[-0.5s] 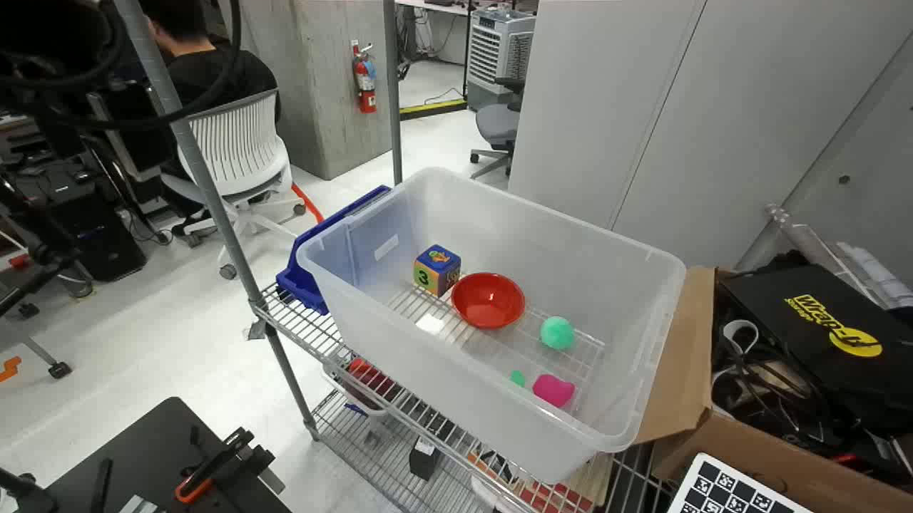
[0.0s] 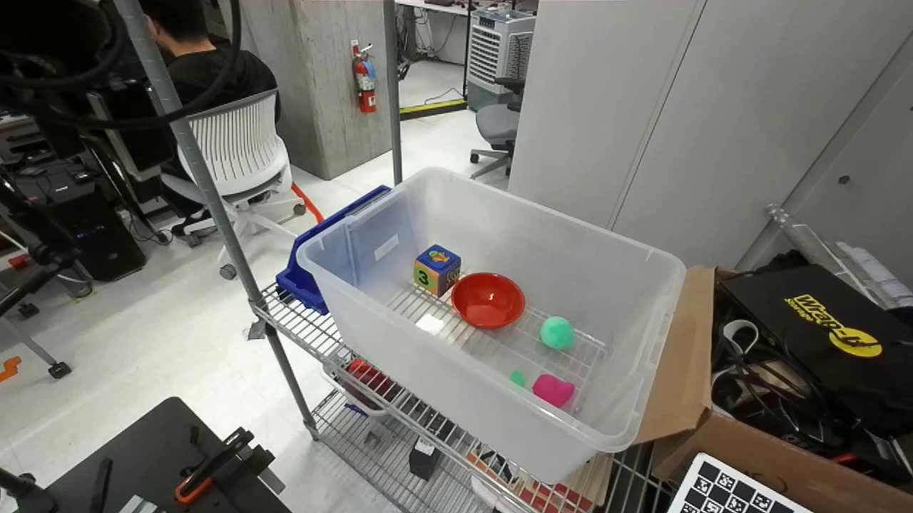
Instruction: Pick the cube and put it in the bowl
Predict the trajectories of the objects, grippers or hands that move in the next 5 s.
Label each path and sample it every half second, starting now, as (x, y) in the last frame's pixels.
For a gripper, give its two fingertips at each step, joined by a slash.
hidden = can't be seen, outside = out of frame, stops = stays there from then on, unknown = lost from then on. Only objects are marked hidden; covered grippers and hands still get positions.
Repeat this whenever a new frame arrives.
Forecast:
gripper: (145, 196)/(73, 157) (173, 189)/(101, 152) (319, 191)/(262, 161) (427, 202)/(383, 175) (471, 217)/(437, 189) (479, 248)/(453, 219) (459, 270)/(437, 241) (447, 284)/(430, 260) (439, 277)/(432, 268) (431, 270)/(428, 266) (438, 250)/(435, 247)

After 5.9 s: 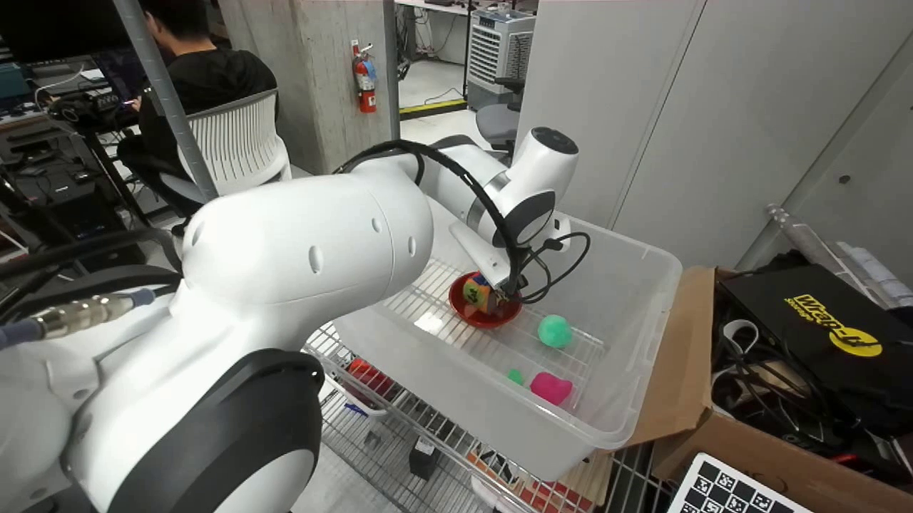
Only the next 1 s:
gripper: (491, 290)/(488, 287) (487, 309)/(478, 298) (506, 309)/(484, 281)

